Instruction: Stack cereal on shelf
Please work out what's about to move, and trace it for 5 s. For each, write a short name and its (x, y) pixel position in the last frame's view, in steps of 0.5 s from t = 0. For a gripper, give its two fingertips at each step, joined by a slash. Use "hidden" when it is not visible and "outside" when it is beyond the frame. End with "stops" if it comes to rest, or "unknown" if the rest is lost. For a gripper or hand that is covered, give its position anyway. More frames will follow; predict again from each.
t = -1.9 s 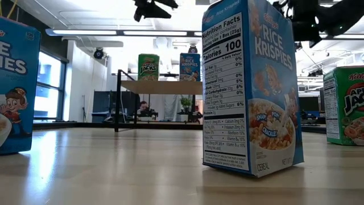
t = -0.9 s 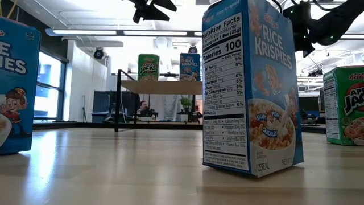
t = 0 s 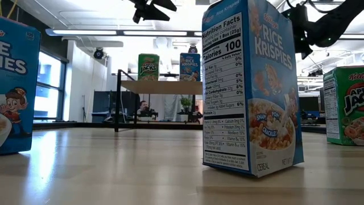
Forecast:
robot's right gripper: (232, 49)/(233, 53) (233, 50)/(233, 55) (235, 50)/(236, 56) (235, 56)/(237, 62) (236, 60)/(239, 65) (247, 50)/(249, 56) (272, 30)/(271, 40) (305, 20)/(302, 34) (337, 23)/(331, 40) (359, 33)/(343, 51) outside/(350, 66)

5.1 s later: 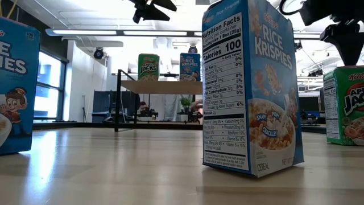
green Apple Jacks cereal box: (353, 106) (353, 106) (353, 106) (353, 105) (349, 95) (339, 75) (314, 55) (284, 43) (260, 36) hidden (210, 30)
robot's left gripper: (170, 19)/(176, 10) (170, 19)/(176, 10) (170, 19)/(176, 10) (170, 19)/(176, 10) (170, 19)/(176, 10) (170, 19)/(176, 10) (172, 15)/(178, 6) (177, 4)/outside (177, 4)/outside (179, 3)/outside outside
robot's right gripper: outside/(350, 69) outside/(350, 79) outside/(353, 79) outside/(356, 78) outside/(363, 76) (350, 49)/(347, 53) (317, 24)/(319, 32) (290, 17)/(292, 26) (270, 17)/(272, 27) (257, 17)/(257, 26) (237, 7)/(236, 16)

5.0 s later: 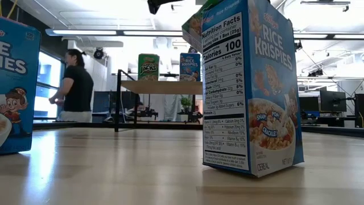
green Apple Jacks cereal box: (210, 30) (211, 29) (211, 29) (210, 28) (208, 26) (201, 20) (201, 20) (201, 20) (203, 12) (205, 6) (197, 2)
robot's left gripper: outside (196, 7)/outside (203, 15)/outside (203, 15)/outside (203, 16)/outside (204, 15)/outside (204, 13)/outside (204, 13)/outside (207, 7)/outside (209, 5)/outside outside
robot's right gripper: (237, 7)/(236, 16) (234, 4)/(234, 14) (235, 4)/(235, 14) (235, 3)/(235, 13) outside/(231, 7) outside/(224, 1) outside/(224, 1) outside/(225, 2) outside outside outside

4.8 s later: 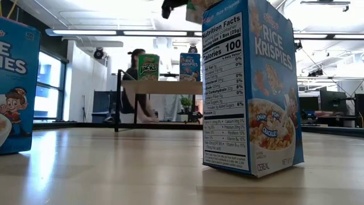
green Apple Jacks cereal box: (205, 3) (188, 1) (178, 3) (172, 7) (159, 8) (153, 17) (146, 26) (144, 42) (147, 57) (146, 61) (146, 63)
robot's left gripper: outside outside outside (171, 1)/outside outside outside (136, 15)/(136, 9) (143, 42)/(143, 36) (145, 56)/(145, 51) (145, 60)/(145, 57) (144, 63)/(144, 59)
robot's right gripper: outside outside outside/(282, 1) stops

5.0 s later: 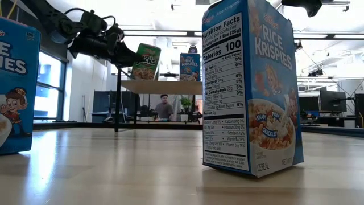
robot's left gripper: (144, 63)/(144, 59) (143, 64)/(143, 60) (141, 55)/(141, 50) (134, 44)/(134, 39) (130, 49)/(131, 43) (134, 60)/(136, 55) (135, 59)/(137, 53) (133, 35)/(133, 26) (144, 7)/outside outside outside

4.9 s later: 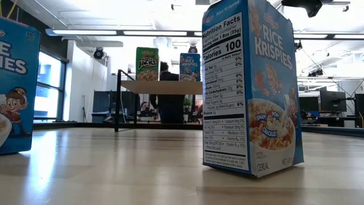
blue Rice Krispies cereal box: (251, 88) (251, 88) (251, 88) (251, 88) (251, 88) (249, 88) (247, 87) (245, 86) (238, 78) (222, 59) (206, 40)
robot's left gripper: outside outside outside (215, 2)/outside (211, 37)/outside (221, 50)/outside (220, 67)/(259, 29) (225, 65)/(252, 40) (232, 61)/(252, 42) (226, 26)/(236, 11) (206, 25)/(209, 18)

